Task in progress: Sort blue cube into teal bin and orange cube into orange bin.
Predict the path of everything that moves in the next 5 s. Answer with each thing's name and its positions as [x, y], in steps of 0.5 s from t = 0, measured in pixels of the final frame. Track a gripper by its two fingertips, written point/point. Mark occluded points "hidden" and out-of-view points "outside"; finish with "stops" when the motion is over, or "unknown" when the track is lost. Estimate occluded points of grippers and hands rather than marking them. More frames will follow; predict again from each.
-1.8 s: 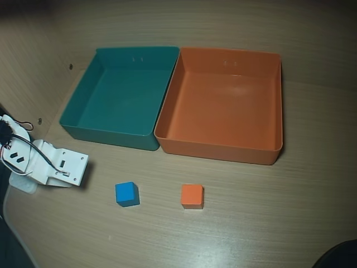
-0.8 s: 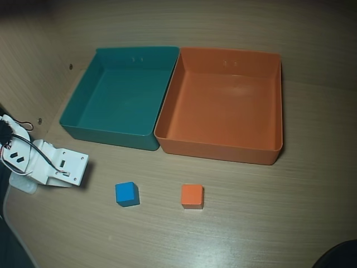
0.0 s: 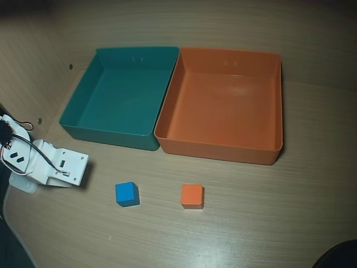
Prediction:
blue cube: [127, 194] [127, 194] [127, 194] [127, 194] [127, 194] [127, 194] [128, 195] [131, 198] [133, 190] [133, 145] [122, 120]
gripper: [70, 187]/[71, 187] [71, 187]/[71, 187] [65, 180]/[75, 160] [86, 168]/[99, 139] [111, 193]/[116, 163] [119, 207]/[117, 179] [131, 215]/[128, 188] [130, 217]/[129, 204] [132, 216]/[131, 203] [140, 154]/[138, 143] [136, 86]/[129, 83]

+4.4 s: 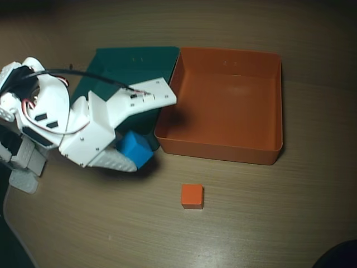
blue cube: [135, 150] [124, 125] [114, 100] [124, 95] [133, 95] hidden hidden hidden hidden [133, 95] [133, 95]
gripper: [139, 174]/[137, 162] [141, 89]/[135, 85] [119, 107]/[111, 104] [132, 97]/[123, 90] [137, 98]/[124, 86] [150, 77]/[137, 65] [168, 89]/[163, 67] [155, 184]/[166, 144] [188, 210]/[194, 173] [190, 217]/[193, 185] [190, 216]/[193, 184]

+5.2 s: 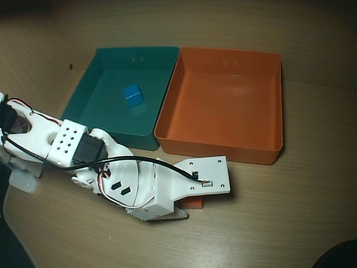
orange cube: [192, 197] [192, 197] [194, 200] [197, 193] [198, 147] [196, 87] [215, 74] [224, 75] [242, 92] [246, 96] [246, 96]
gripper: [190, 216]/[192, 184] [199, 219]/[202, 188] [201, 220]/[202, 206] [202, 220]/[203, 206] [208, 165]/[209, 148] [209, 79]/[204, 70] [225, 84]/[220, 75] [237, 85]/[232, 75] [236, 86]/[227, 68] [237, 87]/[229, 72] [236, 86]/[235, 85]

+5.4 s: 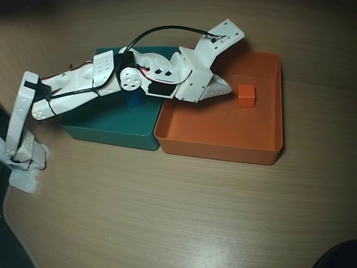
gripper: [234, 88]/[234, 87] [188, 76]/[187, 76] [144, 83]/[144, 83] [113, 106]/[113, 105] [103, 120]/[103, 119] [98, 155]/[98, 154] [77, 187]/[77, 187] [72, 187]/[72, 187] stops

